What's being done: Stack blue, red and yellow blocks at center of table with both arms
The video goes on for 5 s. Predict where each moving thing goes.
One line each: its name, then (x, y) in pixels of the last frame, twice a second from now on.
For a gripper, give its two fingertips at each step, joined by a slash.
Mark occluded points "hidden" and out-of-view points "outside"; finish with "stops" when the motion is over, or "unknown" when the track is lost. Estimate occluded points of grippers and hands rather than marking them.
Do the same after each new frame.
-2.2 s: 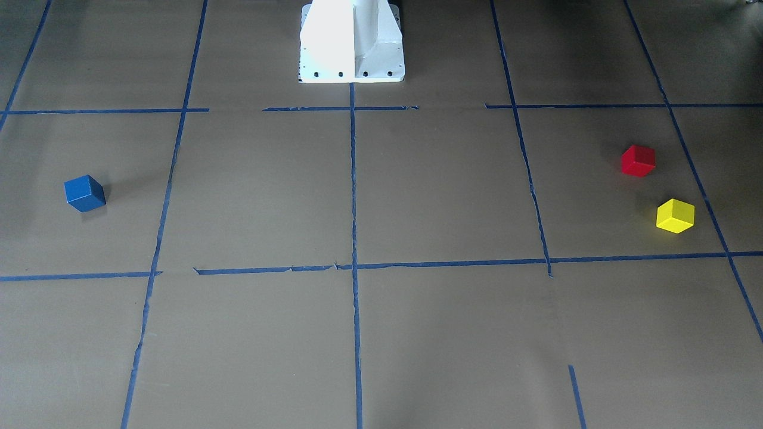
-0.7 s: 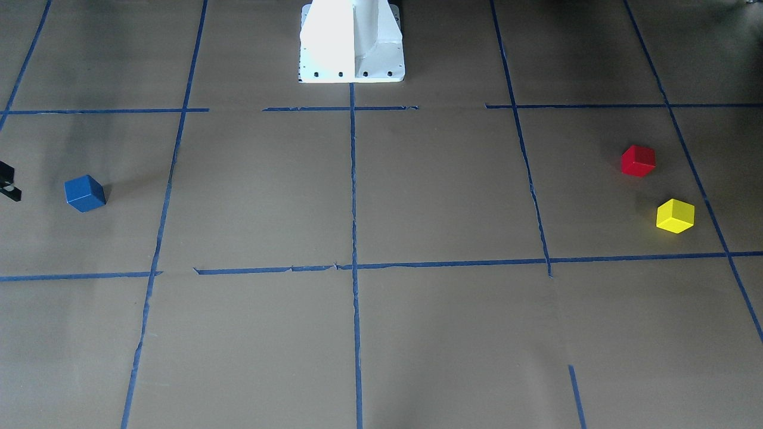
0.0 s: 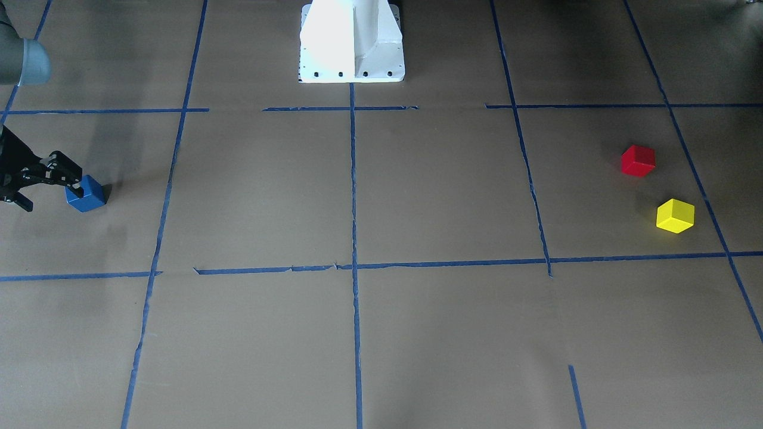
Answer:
blue block: (85, 193) (85, 193) (84, 194) (83, 194) (146, 202) (232, 205) (286, 200) (341, 195) (359, 193) stops
robot's right gripper: (82, 194)/(36, 206) (95, 187)/(51, 200) (98, 191)/(60, 202) (99, 193)/(74, 201) (157, 205)/(131, 212) (270, 202)/(243, 205) (347, 196)/(322, 196) (370, 198)/(346, 199) (374, 197)/(343, 198) (376, 202)/(332, 204) (304, 232)/(252, 237)

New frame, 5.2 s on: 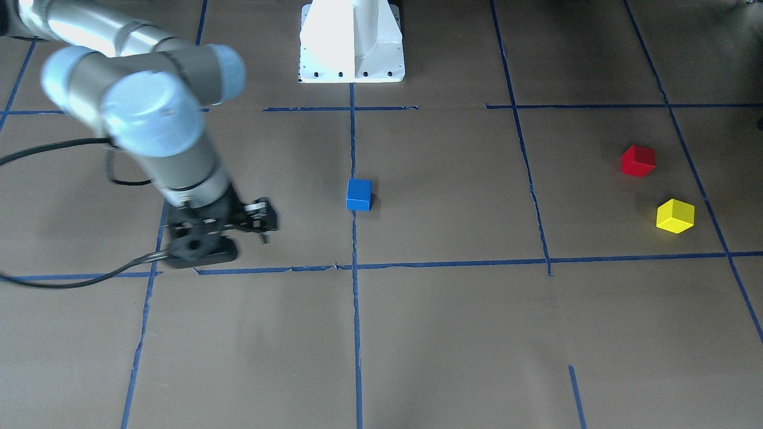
robot's left gripper: outside/(759, 126) outside/(757, 128) outside/(757, 127) outside/(761, 135) outside/(762, 152) outside/(736, 156) (738, 168)/(695, 159) (701, 173)/(661, 166) (671, 169)/(633, 161) (661, 166)/(624, 158) (654, 167)/(620, 160)
robot's right gripper: (249, 244)/(194, 251) (41, 250)/outside outside outside outside outside outside outside stops

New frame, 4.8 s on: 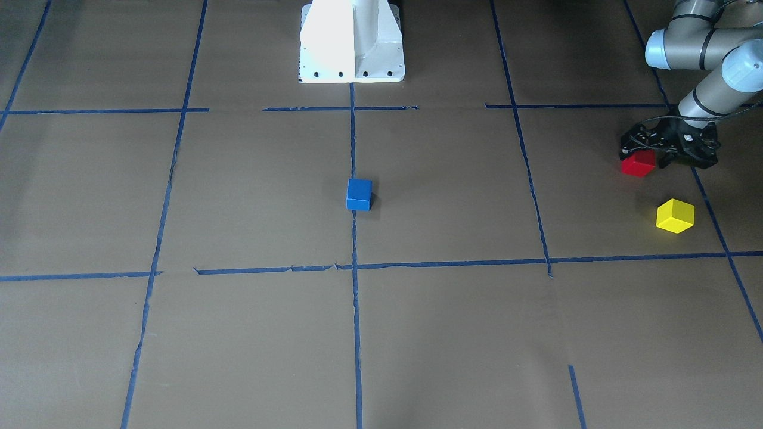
red block: (638, 161) (638, 161) (591, 177) (544, 194) (491, 201) (425, 191) (359, 180) stops
robot's left gripper: (657, 166)/(621, 159) (642, 168)/(621, 164) (617, 183)/(595, 180) (549, 208)/(525, 205) (428, 185)/(403, 185) (371, 180)/(346, 180) (370, 183)/(345, 184) (371, 186)/(346, 187) (370, 186)/(345, 186) (375, 182)/(334, 183) (417, 190)/(372, 188)

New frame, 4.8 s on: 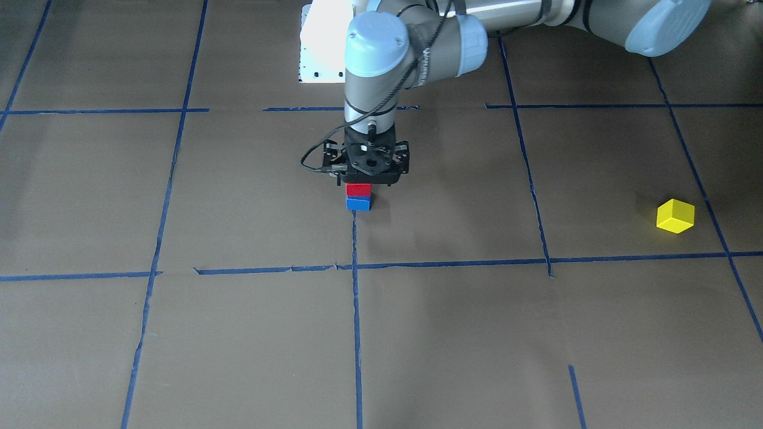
yellow block: (675, 216) (675, 216) (675, 216) (675, 216) (675, 216) (675, 216) (671, 218) (660, 224) (649, 231) (620, 236) (557, 241)
robot's left gripper: (390, 185)/(345, 184) (510, 202)/(464, 195) (680, 197)/(632, 185) (732, 183)/(688, 170) (721, 201)/(679, 189) (704, 218)/(664, 206) (697, 218)/(658, 206) (680, 220)/(645, 208) (664, 229)/(642, 221) (617, 246)/(593, 241) (519, 228)/(494, 226)

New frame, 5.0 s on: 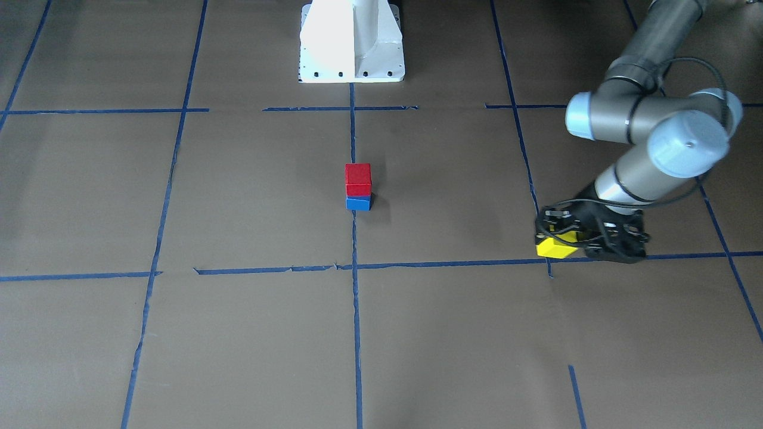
yellow block: (557, 241) (452, 196) (404, 179) (385, 175) (365, 172) (357, 169) stops
robot's left gripper: (519, 228)/(494, 226) (416, 179)/(390, 180) (379, 167)/(353, 168) (372, 175)/(346, 177) (371, 175)/(345, 177) (372, 174)/(346, 175) (367, 171)/(341, 172) (368, 171)/(343, 172) (372, 171)/(346, 173) (377, 162)/(332, 163) (409, 158)/(362, 158)

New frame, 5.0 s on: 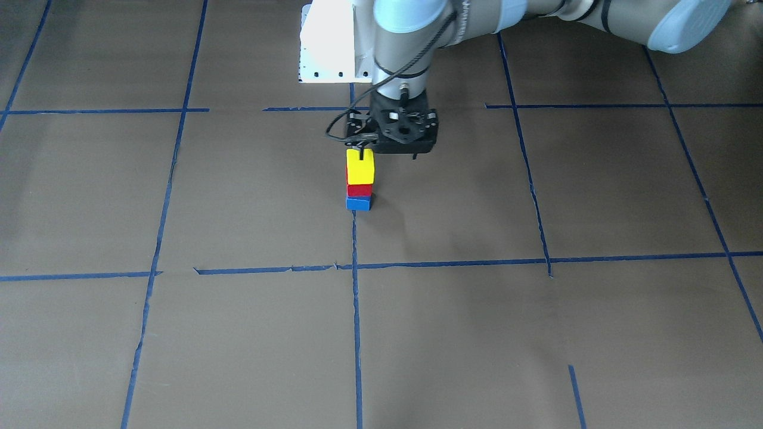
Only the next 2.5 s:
robot's left gripper: (409, 158)/(362, 158) (542, 173)/(492, 165) (722, 170)/(669, 158) outside/(753, 116) outside/(756, 103) outside/(755, 105)

